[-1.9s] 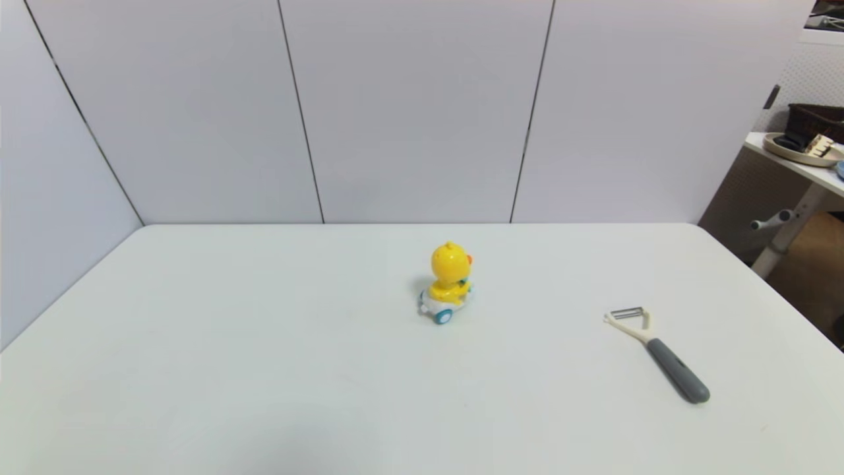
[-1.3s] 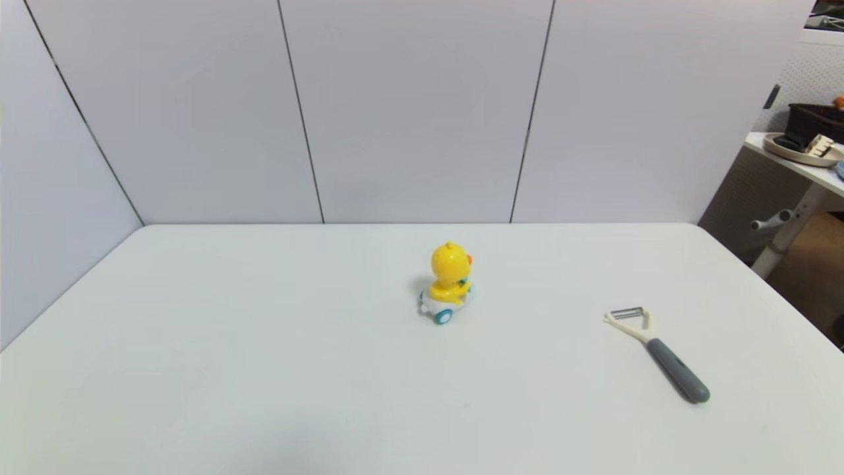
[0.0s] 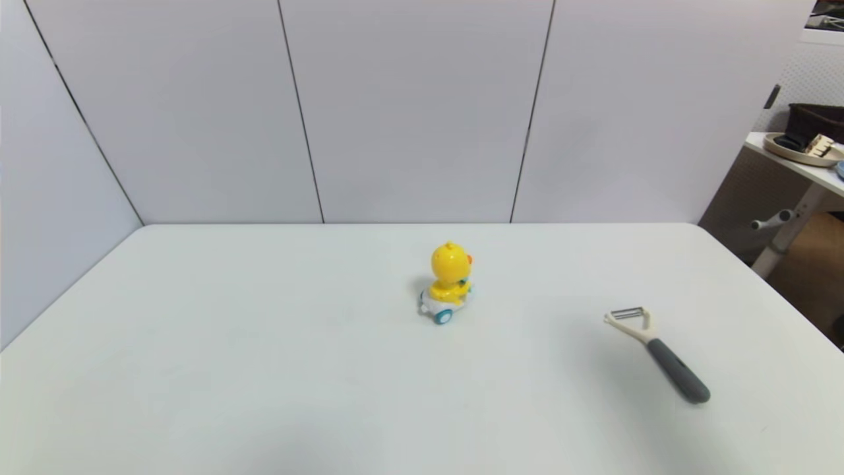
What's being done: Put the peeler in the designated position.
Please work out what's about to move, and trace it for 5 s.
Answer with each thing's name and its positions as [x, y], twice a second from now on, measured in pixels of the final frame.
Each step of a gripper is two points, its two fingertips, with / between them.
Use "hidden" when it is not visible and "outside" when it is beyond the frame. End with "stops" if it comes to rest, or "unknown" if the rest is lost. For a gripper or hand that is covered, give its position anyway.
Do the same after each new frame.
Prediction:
white peeler with gray handle: [658, 352] [658, 352] [658, 352] [658, 352] [658, 352] [658, 352] [658, 352] [658, 352] [658, 352] [657, 351] [640, 298]
robot's right gripper: outside [746, 204]/[836, 200] [689, 296]/[768, 290] [676, 361]/[746, 348] [658, 372]/[724, 357] [648, 380]/[712, 362] [648, 380]/[712, 362] [649, 378]/[713, 362] [657, 380]/[707, 368] [677, 375]/[687, 372] [661, 327]/[671, 324]

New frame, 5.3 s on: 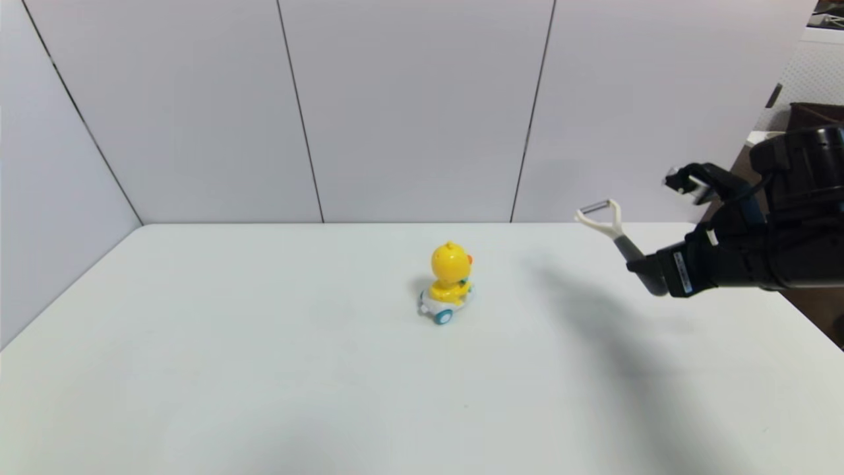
white peeler with gray handle: [624, 245] [562, 171] [471, 165] [459, 221] [457, 240] stops
robot's right gripper: [637, 264]/[646, 261] [578, 186]/[584, 178] [492, 180]/[495, 171] [476, 228]/[478, 220] [471, 247]/[472, 240] [464, 249]/[468, 219] [477, 184]/[499, 143] [630, 57]/[689, 31] [808, 225]/outside outside outside

